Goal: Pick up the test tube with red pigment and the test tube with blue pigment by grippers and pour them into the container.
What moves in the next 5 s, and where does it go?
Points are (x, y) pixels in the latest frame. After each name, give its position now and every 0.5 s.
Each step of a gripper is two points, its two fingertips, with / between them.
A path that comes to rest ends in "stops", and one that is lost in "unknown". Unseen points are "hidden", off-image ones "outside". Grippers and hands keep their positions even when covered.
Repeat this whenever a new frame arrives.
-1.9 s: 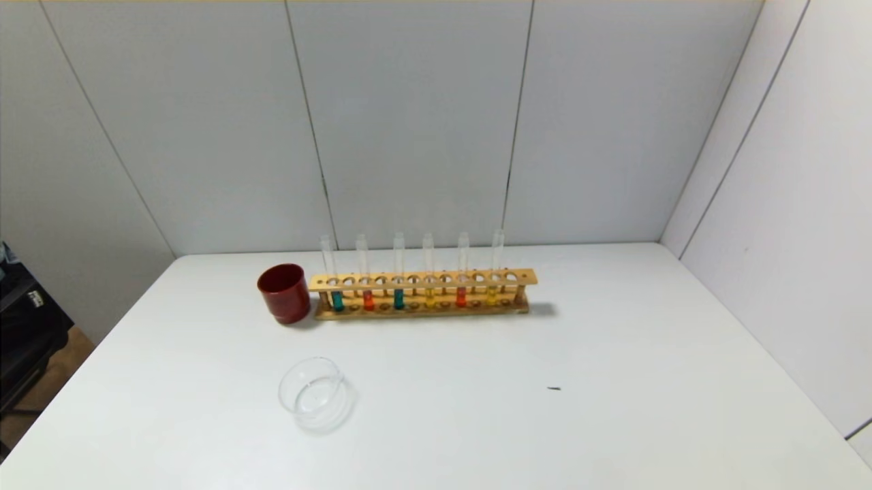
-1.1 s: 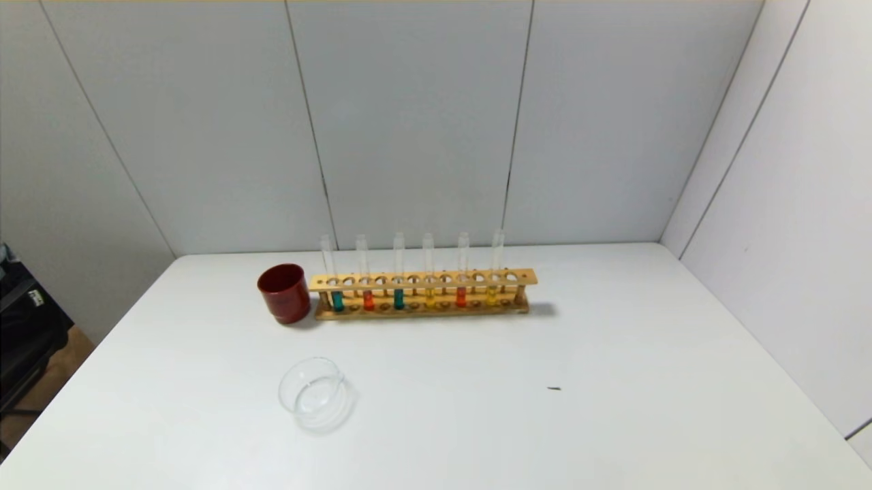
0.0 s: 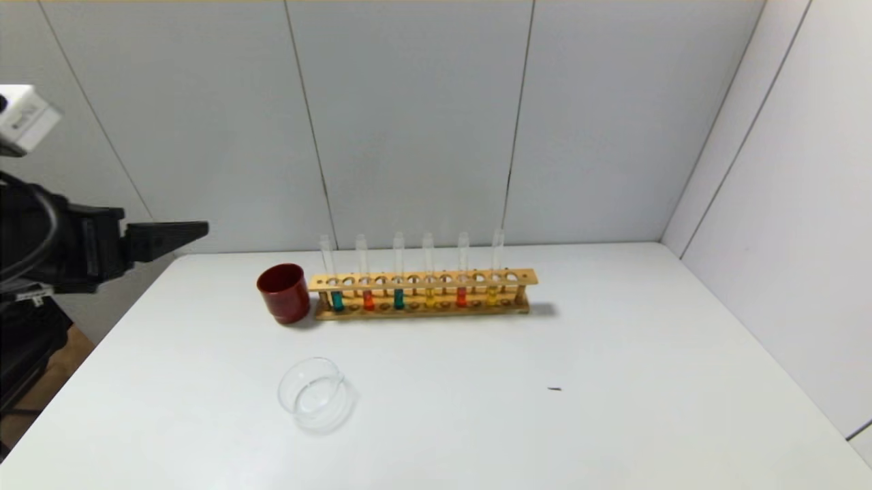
test tube with blue pigment: (331, 272) (331, 272) (331, 272) (331, 272) (331, 272) (331, 270) (330, 266) (330, 263) (301, 241) (259, 211) (217, 195)
robot's left gripper: (127, 220)/(201, 229) (231, 234)/(287, 238) (273, 252)/(324, 257) (291, 256)/(340, 262) (306, 263)/(353, 269) (314, 261)/(355, 266) (332, 267)/(342, 269) (332, 266)/(340, 266) (321, 213)/(329, 214) (287, 165)/(297, 167) (232, 201)/(241, 205)

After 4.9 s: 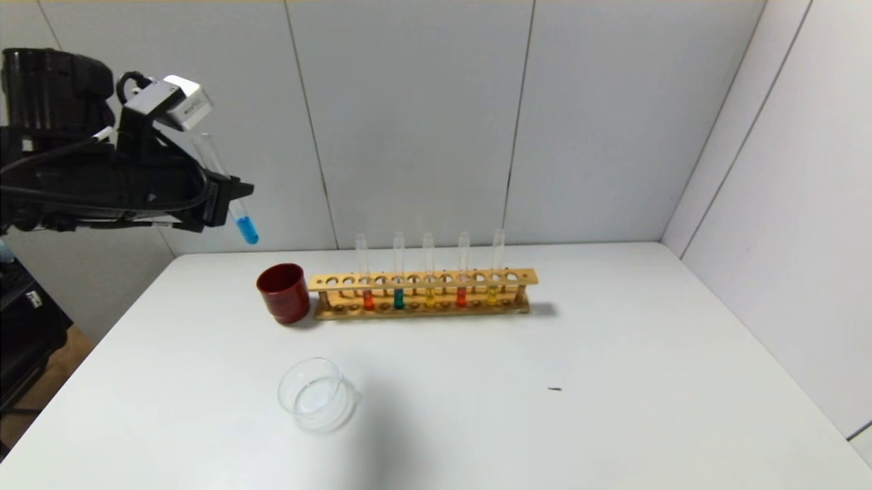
test tube with blue pigment: (228, 189) (188, 212) (159, 235) (172, 273) (202, 296) (232, 311) (251, 308) (262, 307) (269, 309) stops
robot's left gripper: (241, 185)/(251, 189) (206, 237)/(211, 247) (193, 227)/(194, 239) (212, 270)/(211, 283) (239, 289)/(237, 302) (257, 309)/(252, 320) (282, 303)/(277, 313) (283, 311)/(277, 320) (282, 313)/(275, 321) (293, 321)/(286, 328) (289, 320)/(281, 326)

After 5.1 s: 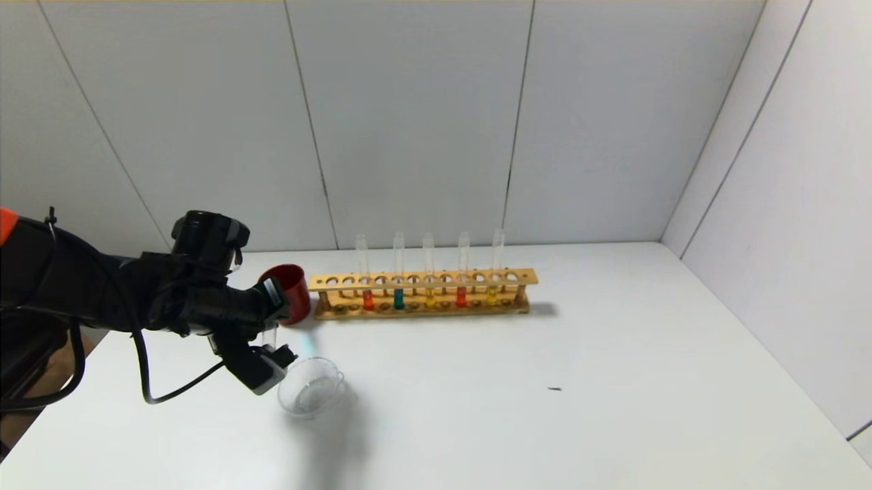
test tube with blue pigment: (270, 314) (269, 312) (271, 314) (276, 317) (279, 318) (281, 320) (283, 322) (287, 320) (289, 318) stops
robot's left gripper: (287, 319)/(279, 326) (286, 316)/(278, 323) (288, 316)/(279, 322) (288, 318)/(279, 324) (294, 321)/(285, 327) (294, 324)/(285, 329) (299, 325)/(289, 330) (299, 325)/(289, 329) (299, 321)/(290, 325) (307, 320)/(297, 324) (309, 315)/(299, 318)

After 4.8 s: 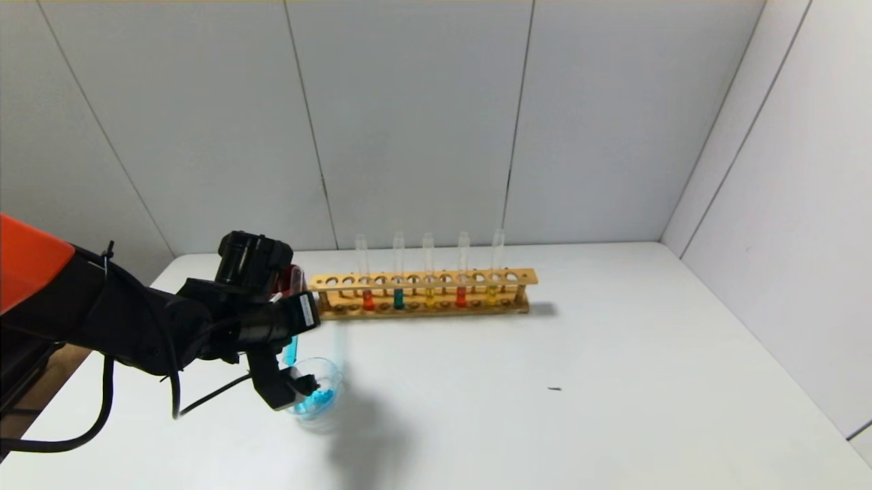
test tube with blue pigment: (293, 316) (296, 312) (298, 307) (300, 300) (303, 295) (278, 298) (221, 308) (195, 302) (217, 280) (221, 263) (221, 248)
robot's left gripper: (307, 320)/(297, 324) (310, 314)/(300, 317) (314, 308)/(304, 311) (314, 304)/(304, 307) (317, 299)/(307, 300) (294, 304)/(284, 308) (261, 331)/(255, 342) (241, 328)/(239, 341) (243, 286)/(243, 297) (245, 256)/(247, 264) (238, 240)/(239, 247)

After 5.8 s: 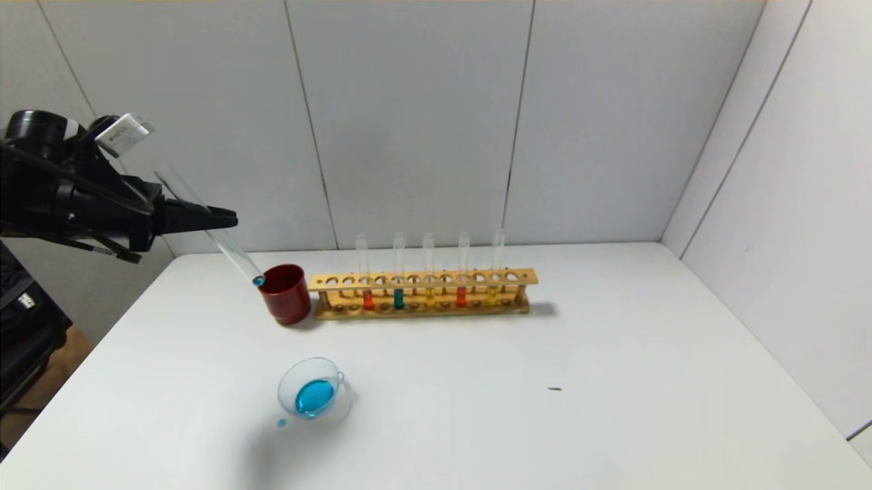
test tube with blue pigment: (210, 226) (222, 225) (243, 229) (255, 240) (268, 251) (279, 262) (289, 271) stops
robot's left gripper: (229, 217)/(229, 220) (237, 217)/(239, 220) (257, 224)/(261, 226) (266, 224)/(271, 226) (277, 231)/(282, 233) (283, 241)/(289, 243) (281, 245)/(295, 250) (272, 240)/(302, 252) (244, 214)/(280, 223) (171, 275)/(223, 286) (145, 275)/(204, 294)

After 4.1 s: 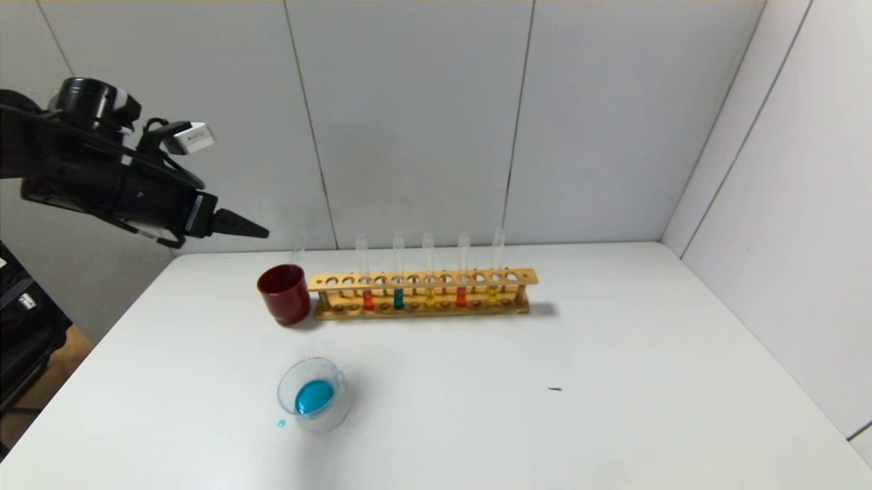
robot's left gripper: (229, 220)/(267, 229) (161, 288)/(216, 300) (140, 273)/(200, 293) (129, 278)/(192, 300) (139, 276)/(203, 298) (129, 291)/(199, 308) (185, 256)/(247, 266) (258, 235)/(310, 240) (301, 237)/(348, 243) (315, 246)/(361, 251) (326, 244)/(371, 251)

